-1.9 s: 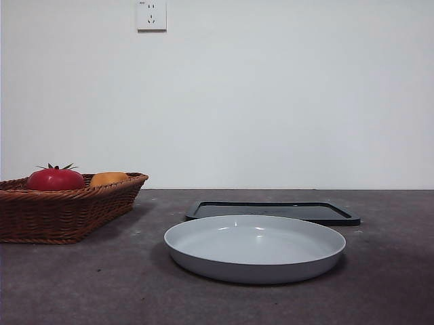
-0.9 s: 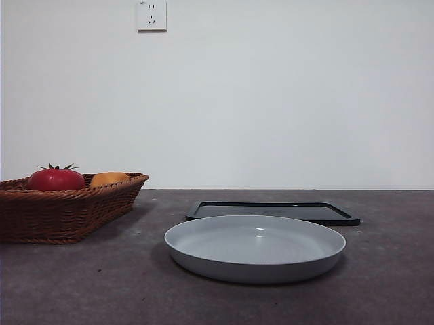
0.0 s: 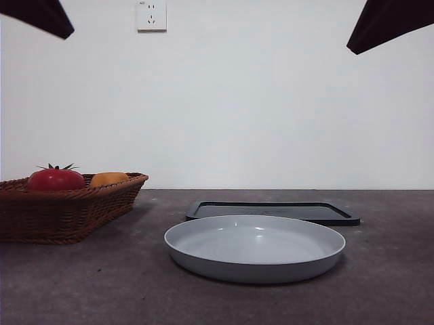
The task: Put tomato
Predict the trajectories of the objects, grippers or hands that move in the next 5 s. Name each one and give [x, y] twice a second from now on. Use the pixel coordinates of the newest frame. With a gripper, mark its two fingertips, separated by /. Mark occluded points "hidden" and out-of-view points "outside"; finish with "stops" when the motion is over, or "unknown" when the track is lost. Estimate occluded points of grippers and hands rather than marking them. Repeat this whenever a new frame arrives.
red tomato: [56, 192] [56, 192] [56, 192] [56, 192] [56, 192] [56, 192] [51, 192] [50, 181] [74, 134] [155, 95] [224, 133]
left gripper: [66, 38]/[73, 32] [39, 69]/[71, 40] [15, 89]/[84, 40] [7, 108]/[76, 95] [28, 149]/[88, 146] [28, 176]/[84, 175] [28, 186]/[84, 189] [28, 177]/[83, 182] [51, 133]/[106, 140] [129, 97]/[188, 100] [197, 133]/[264, 141]
right gripper: [349, 47]/[355, 53] [352, 46]/[380, 72] [341, 33]/[409, 94] [366, 52]/[433, 102] [377, 52]/[433, 97] [387, 49]/[433, 93] [387, 49]/[433, 93] [387, 49]/[433, 93] [391, 46]/[433, 90] [413, 26]/[433, 71] [433, 7]/[433, 53]

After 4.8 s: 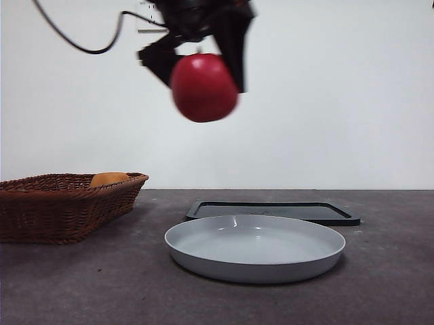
red tomato: [204, 88] [248, 187] [250, 219] [246, 223] [248, 222] [249, 222] [249, 222] [252, 222] [250, 214] [255, 178] [264, 179]
left gripper: [176, 91]/[242, 92] [221, 183]/[289, 199] [224, 213]/[290, 234] [214, 218]/[294, 238] outside [7, 14]/[61, 14] outside outside outside outside outside
right gripper: [433, 7]/[433, 53] outside outside outside [383, 25]/[433, 64] [307, 75]/[369, 106] [234, 157]/[298, 167] [216, 208]/[285, 205] [214, 219]/[281, 208] [227, 181]/[280, 173] [242, 172]/[287, 167]

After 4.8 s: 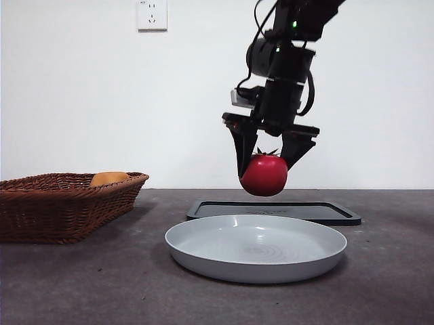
red tomato: [263, 175] [264, 186] [264, 193] stops
right gripper: [241, 178]/[285, 172] [244, 161]/[290, 158] [252, 128]/[302, 126] [338, 44]/[383, 47] outside outside outside outside outside outside outside

